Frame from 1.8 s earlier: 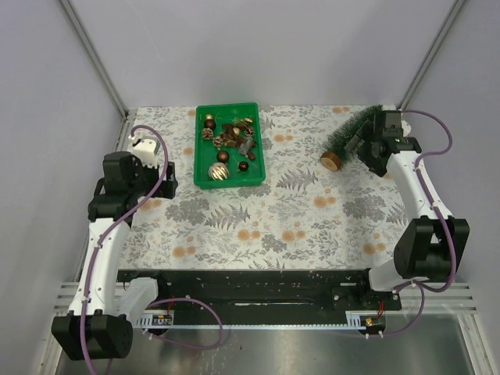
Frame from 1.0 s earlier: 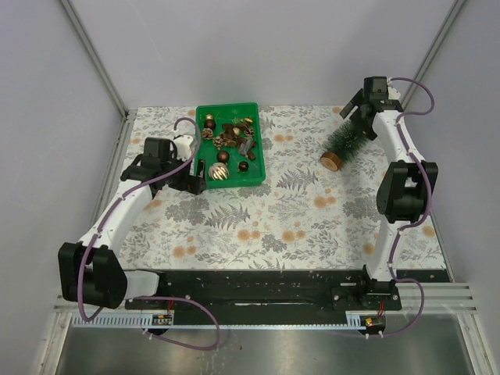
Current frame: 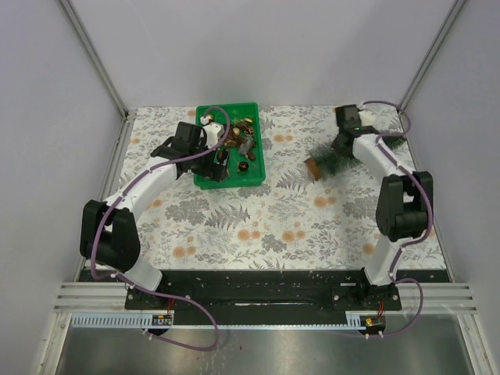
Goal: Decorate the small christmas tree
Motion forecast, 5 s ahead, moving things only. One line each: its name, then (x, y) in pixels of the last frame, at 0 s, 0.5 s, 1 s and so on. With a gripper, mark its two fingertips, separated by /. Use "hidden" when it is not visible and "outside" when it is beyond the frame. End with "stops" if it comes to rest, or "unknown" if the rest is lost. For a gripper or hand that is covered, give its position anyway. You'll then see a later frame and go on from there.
small Christmas tree: (348, 155) (322, 166) (314, 175) (311, 175) (311, 173) (307, 169) (301, 162) (296, 159) (289, 156) (283, 158) (286, 161)
robot's left gripper: (204, 167)/(226, 176) (203, 168)/(225, 176) (202, 167)/(225, 175) (201, 168)/(223, 177) (200, 168)/(223, 177) (200, 168)/(222, 178) (199, 168)/(222, 177) (197, 169)/(220, 178) stops
robot's right gripper: (342, 152)/(342, 152) (305, 167)/(305, 167) (297, 176)/(302, 175) (317, 177)/(338, 186) (326, 156)/(342, 171) (333, 164)/(333, 164) (305, 143)/(305, 143) (299, 154)/(299, 154) (293, 153)/(293, 153) (286, 159)/(286, 159) (278, 171)/(293, 174)

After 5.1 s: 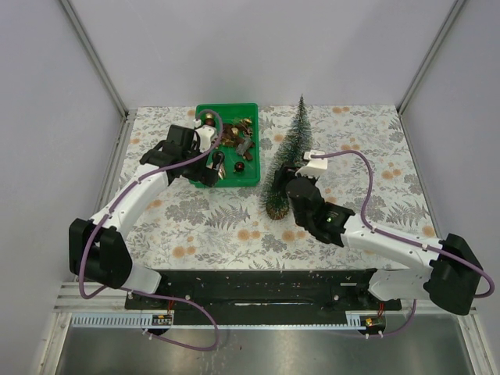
wire string lights with clear battery box: (243, 145) (243, 145) (243, 145) (243, 145) (243, 145) (210, 180) (200, 225) (194, 241) stops
robot's left gripper: (193, 170)/(217, 180) (191, 166)/(215, 174) (210, 151)/(233, 154) (230, 158)/(237, 158) (234, 151)/(234, 151) (208, 95)/(208, 95) (198, 112)/(199, 113) (179, 150)/(186, 158) (186, 188)/(204, 210) (209, 190)/(221, 211) (229, 185)/(241, 204)
robot's right gripper: (277, 171)/(295, 174) (286, 174)/(314, 178) (314, 160)/(344, 166) (314, 162)/(343, 167) (315, 163)/(339, 167) (301, 156)/(325, 158) (268, 152)/(297, 146) (251, 166)/(280, 155) (263, 164)/(292, 154) (268, 168)/(297, 158) (274, 169)/(304, 160)

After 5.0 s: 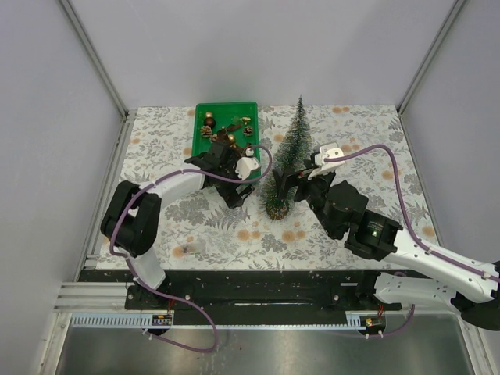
wire string lights with clear battery box: (193, 242) (193, 242) (193, 242) (193, 242) (193, 242) (193, 242) (193, 242) (193, 242) (193, 242) (193, 242) (193, 230)
robot's left gripper: (230, 185)/(242, 204) (232, 181)/(242, 196) (237, 195)/(237, 195) (222, 156)/(222, 156) (196, 143)/(196, 143) (173, 146)/(173, 146) (165, 152)/(165, 152) (160, 150)/(160, 150) (161, 153)/(161, 153) stops
robot's right gripper: (274, 169)/(304, 160) (274, 172)/(303, 163) (276, 171)/(303, 164) (272, 168)/(298, 160) (254, 159)/(284, 141) (233, 166)/(259, 144) (223, 162)/(249, 141) (220, 159)/(240, 145) (221, 150)/(231, 143) (220, 145)/(238, 133) (234, 130)/(234, 130)

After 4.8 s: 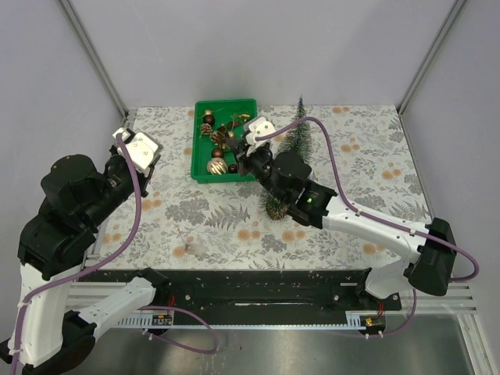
wire string lights with clear battery box: (193, 242) (193, 204) (203, 191) (213, 179) (222, 169) (231, 158) (239, 146) (245, 133) stops
robot's left gripper: (161, 153)/(161, 153) (168, 147)/(168, 147) (201, 121)/(201, 121) (217, 98)/(217, 98) (235, 92)/(235, 92) (245, 83)/(245, 83) (241, 79)/(242, 79) (231, 72)/(231, 72) (234, 80)/(235, 80) stops
robot's right gripper: (229, 139)/(229, 139) (259, 69)/(259, 69) (281, 18)/(281, 18) (340, 2)/(340, 2) (353, 4)/(353, 4) (332, 51)/(349, 49) (346, 84)/(369, 85) (335, 133)/(356, 134) (330, 108)/(352, 109) (303, 87)/(321, 76) (273, 101)/(286, 90)

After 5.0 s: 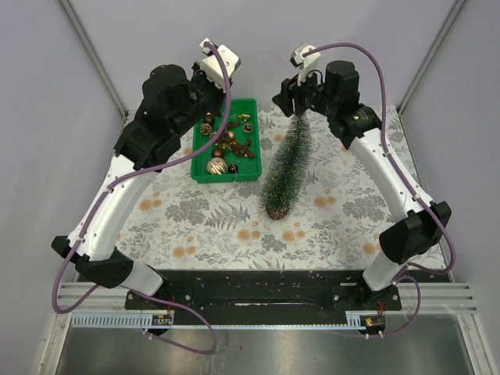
small Christmas tree: (287, 162) (287, 151) (286, 139) (275, 133) (265, 133) (264, 133) stops
wire string lights with clear battery box: (244, 131) (245, 130) (246, 129) (245, 133) (240, 145) (201, 130) (151, 155) (182, 153) (184, 145) stops
robot's left gripper: (231, 81)/(232, 81) (229, 84)/(230, 85) (226, 85)/(227, 85) (226, 85)/(227, 86) (224, 97)/(224, 97) (150, 88)/(150, 88) (98, 91)/(98, 91) (124, 104)/(124, 104) (131, 108)/(131, 108) (130, 108)/(130, 108) (126, 109)/(126, 109)
robot's right gripper: (274, 99)/(285, 90) (284, 84)/(284, 84) (288, 77)/(288, 77) (299, 70)/(299, 70) (305, 88)/(305, 88) (279, 111)/(298, 99) (270, 129)/(287, 111) (264, 122)/(285, 113) (266, 125)/(275, 122) (266, 124)/(270, 123) (273, 133)/(273, 133)

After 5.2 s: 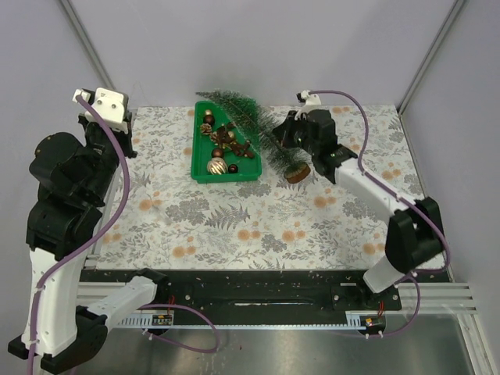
small Christmas tree: (259, 133) (247, 158) (247, 163) (259, 168) stops
wire string lights with clear battery box: (180, 145) (178, 152) (175, 161) (172, 164) (175, 164) (176, 162) (176, 160) (175, 160) (176, 160) (179, 162) (183, 164)
robot's left gripper: (130, 111)/(130, 111) (133, 112)/(133, 112) (134, 112)/(134, 112) (134, 112)/(134, 112) (137, 112)/(137, 112) (146, 106)/(146, 106) (154, 96)/(155, 96) (143, 99)/(144, 99) (141, 103)/(142, 103) (136, 105)/(137, 105) (136, 106)/(137, 107)
robot's right gripper: (274, 132)/(274, 132) (261, 166)/(261, 166) (261, 173)/(261, 173) (271, 181)/(275, 181) (278, 182)/(286, 180) (286, 171)/(302, 165) (268, 132)/(294, 120) (217, 177)/(236, 158) (181, 198)/(200, 181) (164, 185)/(181, 171) (162, 176)/(169, 171)

